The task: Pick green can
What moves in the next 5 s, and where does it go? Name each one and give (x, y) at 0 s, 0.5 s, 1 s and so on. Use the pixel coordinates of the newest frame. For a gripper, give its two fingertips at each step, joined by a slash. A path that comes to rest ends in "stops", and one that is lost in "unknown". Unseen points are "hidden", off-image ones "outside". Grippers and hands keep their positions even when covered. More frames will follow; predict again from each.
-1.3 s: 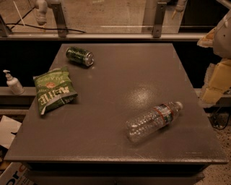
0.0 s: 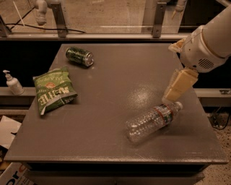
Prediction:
robot gripper: (166, 101)/(169, 48) (140, 96)/(150, 50) (127, 89)/(141, 48) (119, 81)/(136, 43) (107, 70)/(126, 37) (96, 67)/(115, 37) (88, 66)/(107, 39) (81, 68)/(100, 42) (77, 69)/(95, 45) (75, 68)/(91, 45) (77, 64)/(86, 49)

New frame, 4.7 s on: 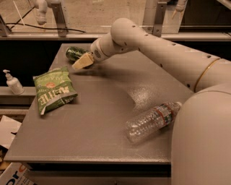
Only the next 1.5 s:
green can: (80, 56) (81, 56) (85, 55) (92, 48)
robot gripper: (74, 68)/(90, 45) (78, 64)/(87, 49) (83, 63)/(90, 51) (91, 57)/(98, 44)

